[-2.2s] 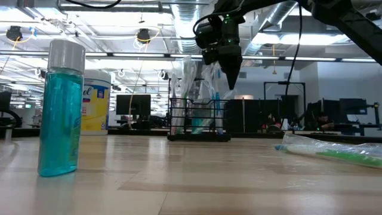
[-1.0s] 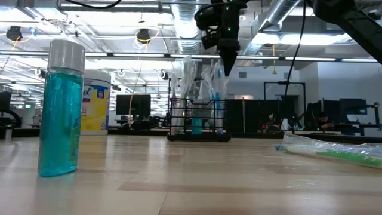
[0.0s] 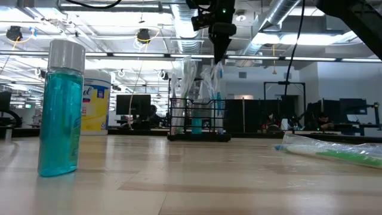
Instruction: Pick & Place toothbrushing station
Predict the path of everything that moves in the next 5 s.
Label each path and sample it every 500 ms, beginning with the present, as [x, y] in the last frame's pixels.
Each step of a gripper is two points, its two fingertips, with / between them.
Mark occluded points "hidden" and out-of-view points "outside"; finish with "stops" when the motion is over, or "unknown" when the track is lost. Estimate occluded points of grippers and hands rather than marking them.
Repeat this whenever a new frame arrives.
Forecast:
wrapped green toothbrush: [215, 92] [214, 94] [216, 99] [220, 104] stops
robot's right gripper: [217, 64]/[217, 64] [213, 61]/[213, 61] [213, 61]/[213, 62] [213, 46]/[212, 50] [240, 14]/[239, 21] [324, 23]/[320, 30] outside outside outside outside outside

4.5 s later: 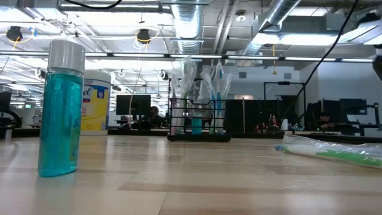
wrapped blue toothbrush: hidden hidden [347, 125] [316, 97] [263, 50] [241, 30] [228, 20] [224, 13] [224, 13] [225, 19] [225, 24]
robot's right gripper: outside outside outside [340, 34]/[340, 34] outside outside outside outside outside outside outside

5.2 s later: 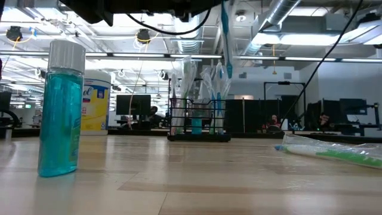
wrapped blue toothbrush: [226, 26] [195, 27] [171, 30] [171, 43] [173, 61] [177, 73] [176, 77] [177, 87] [177, 94] [176, 92] [174, 88]
robot's left gripper: outside outside [178, 9]/[178, 9] [179, 26]/[179, 26] [180, 38]/[180, 38] [185, 53]/[186, 53] [180, 57]/[180, 57] [184, 75]/[185, 75] [184, 82]/[184, 81] stops
robot's right gripper: outside outside [233, 8]/[232, 14] [262, 26]/[261, 29] [277, 29]/[275, 32] [277, 27]/[275, 29] [276, 25]/[275, 28] [276, 25]/[275, 28] [276, 26]/[275, 28] [276, 28]/[274, 30] [274, 31]/[273, 33]

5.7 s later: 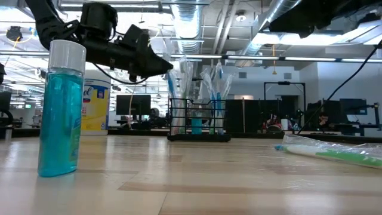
wrapped blue toothbrush: [172, 84] [173, 88] [173, 93] stops
wrapped green toothbrush: [220, 104] [220, 104] [220, 104] [220, 104] [220, 104] [220, 104] [220, 104] [216, 107] [211, 113] stops
robot's left gripper: [170, 70]/[173, 67] [173, 82]/[176, 79] [174, 93]/[176, 91] [174, 96]/[176, 94] [168, 97]/[169, 95] [154, 89]/[154, 86] [135, 87]/[135, 85] [110, 43]/[110, 43] [74, 14]/[74, 14] outside [77, 32]/[46, 23]

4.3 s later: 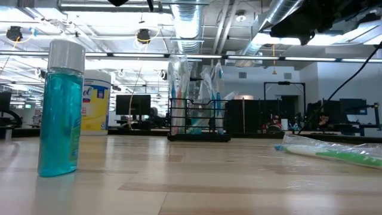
teal mouthwash bottle with white cap: [61, 108] [61, 108] [61, 108] [61, 108] [61, 108] [60, 108] [56, 108] [61, 107] [109, 83] [160, 71] [188, 75]
robot's left gripper: outside [71, 17]/[53, 10] [80, 44]/[25, 32] [94, 57]/[32, 52] [95, 65]/[33, 64] [82, 72]/[18, 70] [73, 84]/[20, 83] [68, 82]/[32, 82] [118, 56]/[95, 53] [177, 60]/[173, 53] [195, 69]/[196, 63]

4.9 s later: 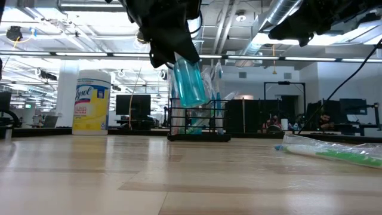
teal mouthwash bottle with white cap: [188, 76] [190, 72] [198, 61] [199, 66] [199, 69] [199, 72] [201, 78] [207, 68] [209, 66] [203, 70] [201, 75]
robot's left gripper: [193, 68]/[194, 62] [193, 67]/[195, 62] [202, 55]/[203, 52] [200, 62]/[201, 59] [202, 62]/[204, 60] [200, 64]/[202, 62] [203, 71]/[204, 69] [209, 67]/[210, 64] [205, 61]/[208, 59] [204, 68]/[206, 66] [205, 67]/[207, 65]

